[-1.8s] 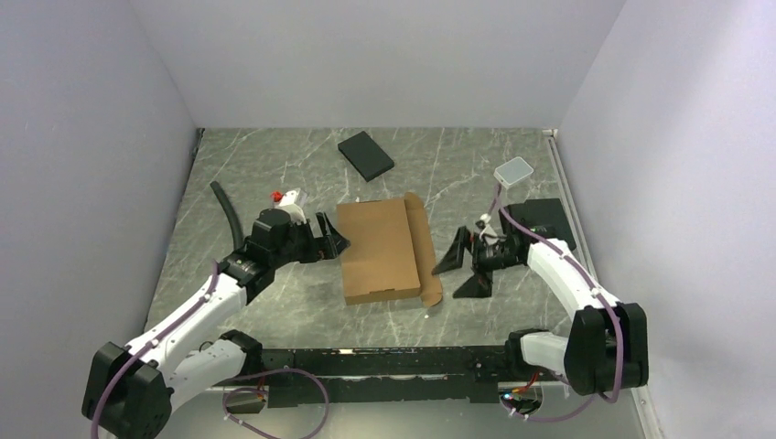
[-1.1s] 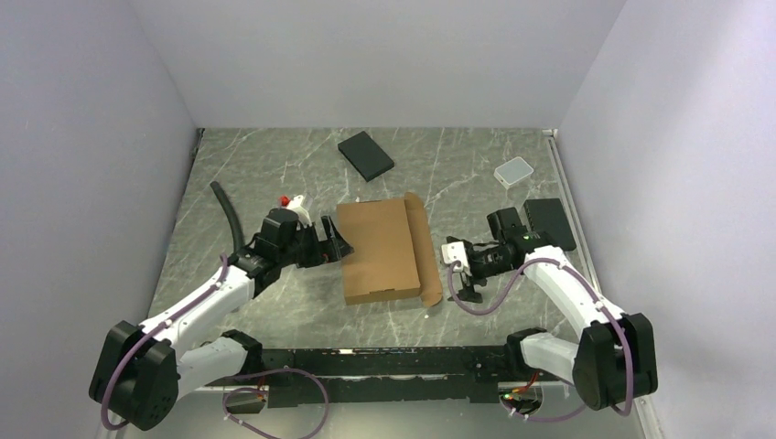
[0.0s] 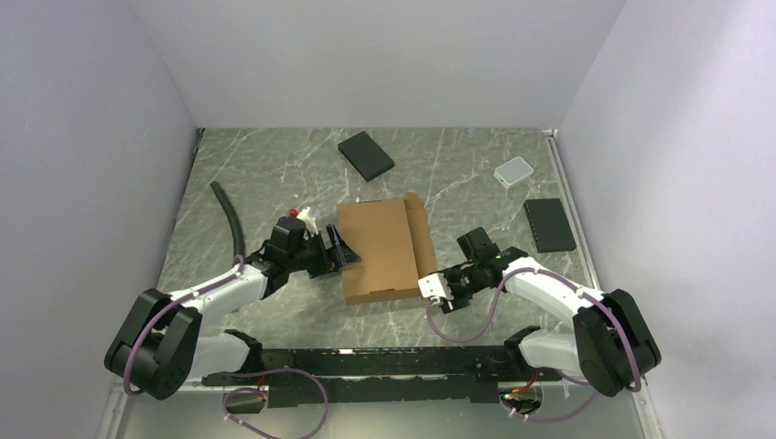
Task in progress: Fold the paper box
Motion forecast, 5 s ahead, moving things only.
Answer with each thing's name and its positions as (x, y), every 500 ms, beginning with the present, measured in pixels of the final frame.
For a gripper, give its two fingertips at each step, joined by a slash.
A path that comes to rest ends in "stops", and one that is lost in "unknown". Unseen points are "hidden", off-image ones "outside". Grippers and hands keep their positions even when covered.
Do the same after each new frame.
robot's right gripper: (439, 305)/(433, 289) (438, 305)/(433, 291) (432, 295)/(431, 294) (430, 294)/(430, 294) (427, 294)/(427, 294) (429, 294)/(429, 293) (430, 294)/(430, 294) (429, 294)/(429, 294) (427, 294)/(427, 294) (424, 297)/(423, 291) (433, 273)/(436, 249)

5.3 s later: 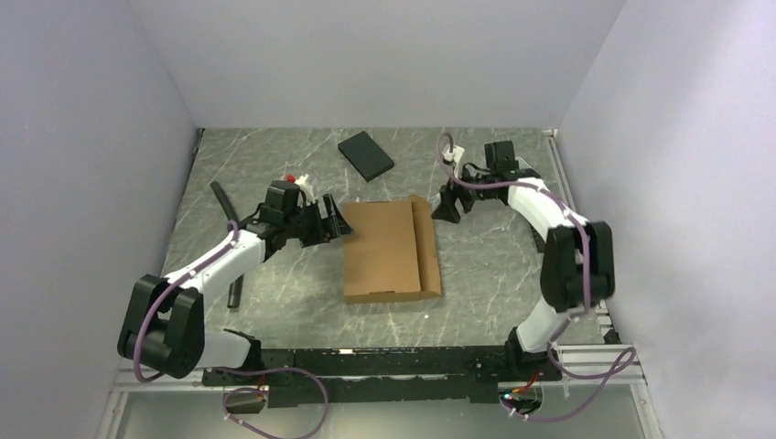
brown cardboard box: (390, 250) (390, 250) (390, 250) (390, 250) (394, 249) (406, 242) (401, 229) (398, 226) (398, 226) (398, 227) (393, 234)
robot's left gripper: (330, 239)/(353, 232) (336, 230)/(356, 223) (317, 218)/(331, 214) (346, 296)/(353, 292) (356, 306)/(364, 301) (351, 269)/(359, 263) (348, 216)/(355, 210) (328, 204)/(341, 199) (320, 251)/(337, 238) (339, 252)/(352, 238) (374, 239)/(390, 224)
robot's right gripper: (433, 215)/(442, 197) (424, 200)/(431, 187) (400, 188)/(405, 171) (376, 199)/(382, 186) (379, 210)/(384, 203) (420, 204)/(426, 200) (432, 219)/(449, 213) (438, 229)/(451, 214) (445, 185)/(457, 173) (439, 196)/(449, 194) (445, 220)/(450, 221)

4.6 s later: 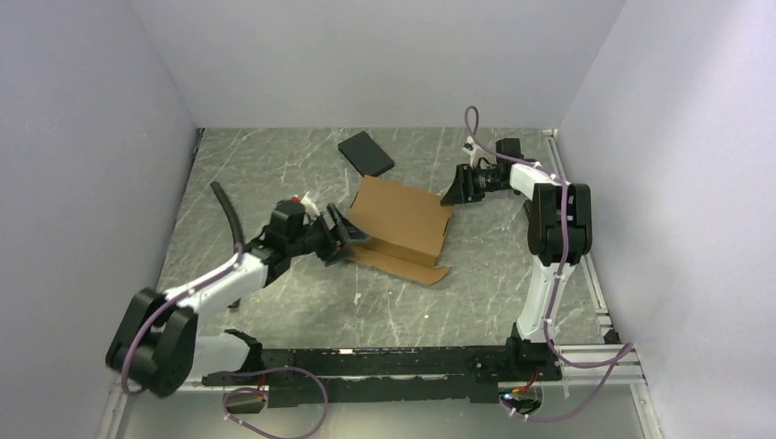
brown cardboard box: (398, 228) (392, 237) (388, 240) (387, 239) (386, 239) (386, 239) (385, 238) stops
robot's left gripper: (354, 252)/(369, 237) (375, 235)/(392, 220) (359, 224)/(381, 218) (382, 299)/(396, 325) (405, 294)/(418, 318) (407, 291)/(414, 301) (408, 294)/(408, 294) (401, 290)/(401, 290) (398, 288)/(398, 288) (399, 286)/(399, 286) (402, 279)/(402, 279)
robot's right gripper: (442, 203)/(449, 202) (445, 224)/(451, 226) (446, 223)/(459, 221) (441, 253)/(439, 219) (434, 259)/(433, 224) (432, 258)/(433, 224) (426, 258)/(430, 230) (428, 228)/(445, 216) (431, 233)/(445, 230) stops

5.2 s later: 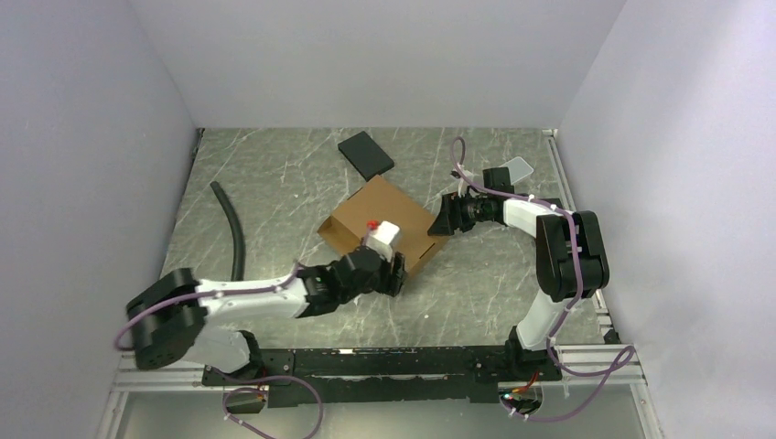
brown cardboard box: (384, 232) (384, 232) (385, 231) (387, 227) (387, 226) (388, 224) (390, 221) stops
robot's left gripper: (387, 263)/(406, 273) (350, 287)/(350, 287) (384, 287)/(384, 287) (403, 275)/(403, 275) (355, 279)/(357, 277) (336, 229)/(337, 229) (329, 226)/(334, 223) (331, 235)/(351, 217) (351, 195)/(351, 195) (339, 216)/(358, 202) (364, 243)/(384, 229)

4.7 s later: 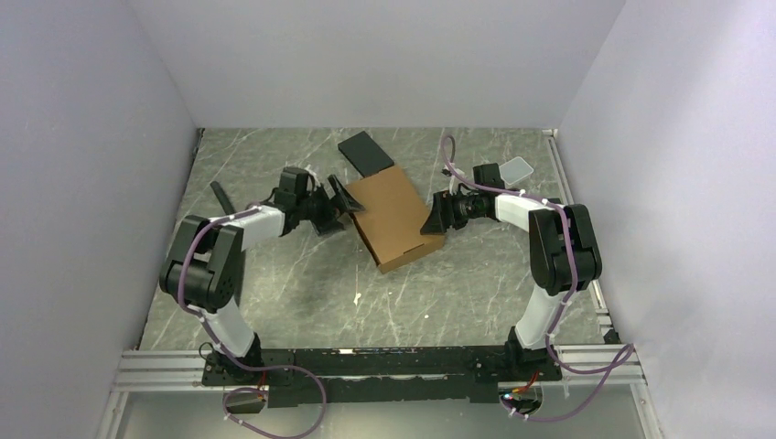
brown cardboard box: (394, 218) (393, 218) (390, 218) (388, 219) (386, 219) (386, 217) (383, 210) (377, 199) (381, 211) (390, 230) (395, 235)
robot's left gripper: (344, 226)/(364, 209) (367, 241)/(379, 232) (364, 238)/(373, 231) (343, 245)/(363, 230) (348, 238)/(362, 222) (364, 231)/(373, 217) (353, 209)/(365, 201) (357, 163)/(376, 174) (383, 196)/(392, 217) (398, 226)/(418, 254) (379, 239)/(403, 258)
robot's right gripper: (421, 232)/(433, 228) (421, 231)/(432, 228) (419, 232)/(431, 228) (422, 233)/(430, 233) (428, 231)/(431, 232) (429, 231)/(431, 233) (431, 227)/(442, 228) (448, 213)/(460, 212) (476, 204)/(487, 205) (482, 204)/(493, 205) (462, 224)/(463, 224)

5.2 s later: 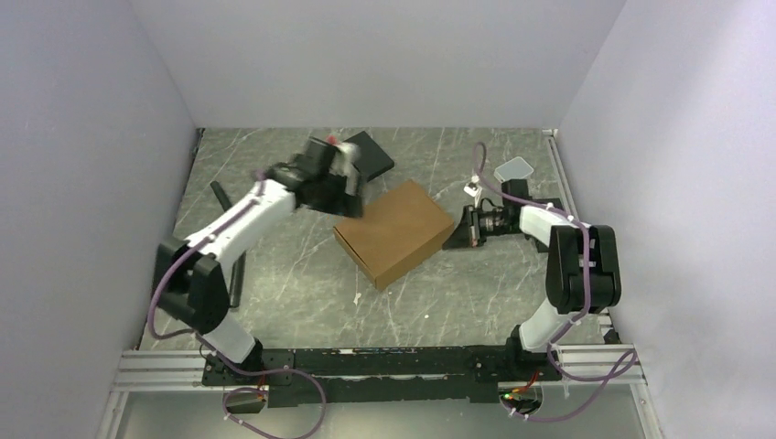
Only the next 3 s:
robot's left gripper: (334, 210)/(363, 216) (339, 210)/(358, 204) (364, 255)/(381, 248) (357, 234)/(375, 224) (365, 243)/(383, 233) (363, 243)/(383, 233) (370, 258)/(391, 250)
robot's right gripper: (443, 245)/(443, 245) (433, 259)/(433, 259) (429, 214)/(430, 215) (443, 226)/(443, 226) (436, 245)/(436, 245) (446, 241)/(447, 241) (439, 264)/(440, 264)

